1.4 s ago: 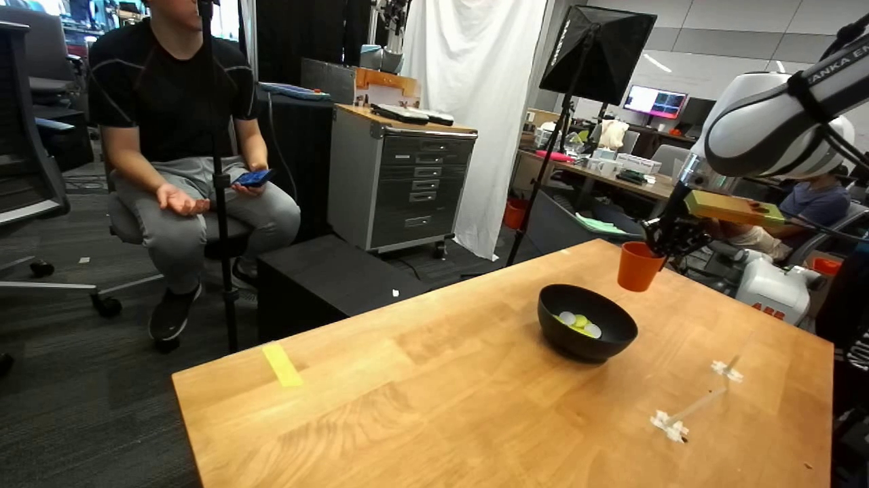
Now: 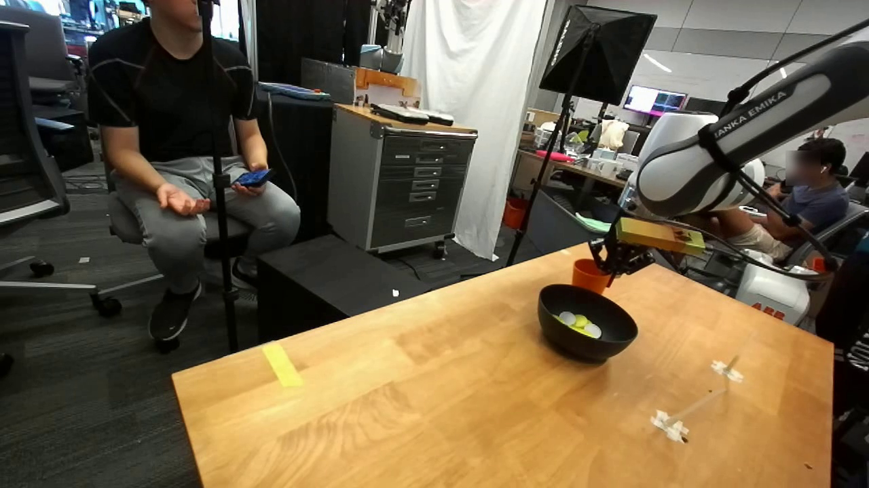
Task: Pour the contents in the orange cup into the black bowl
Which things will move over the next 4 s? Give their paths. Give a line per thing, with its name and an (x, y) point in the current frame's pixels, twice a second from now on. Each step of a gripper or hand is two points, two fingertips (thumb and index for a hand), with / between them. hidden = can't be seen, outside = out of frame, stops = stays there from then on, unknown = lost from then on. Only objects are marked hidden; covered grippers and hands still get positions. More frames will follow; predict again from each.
hand on the left: (163, 207)/(181, 213) (163, 207)/(181, 213) (163, 207)/(181, 213) (163, 207)/(181, 213) (164, 207)/(183, 214) (204, 118)/(217, 122) (231, 116)/(241, 120) (244, 173)/(254, 181) (254, 216)/(263, 225)
hand on the right: (262, 169)/(234, 186) (262, 169)/(234, 186) (262, 169)/(234, 186) (260, 167)/(234, 185) (256, 166)/(233, 182) (257, 167)/(232, 182) (257, 174)/(240, 192) (256, 183)/(252, 208) (255, 190)/(261, 220)
gripper: (607, 285)/(605, 285) (609, 286)/(605, 286) (623, 288)/(595, 283) (633, 286)/(594, 277) (653, 284)/(613, 275) (680, 274)/(640, 264) (716, 297)/(680, 305) (735, 291)/(705, 311) (735, 292)/(706, 313)

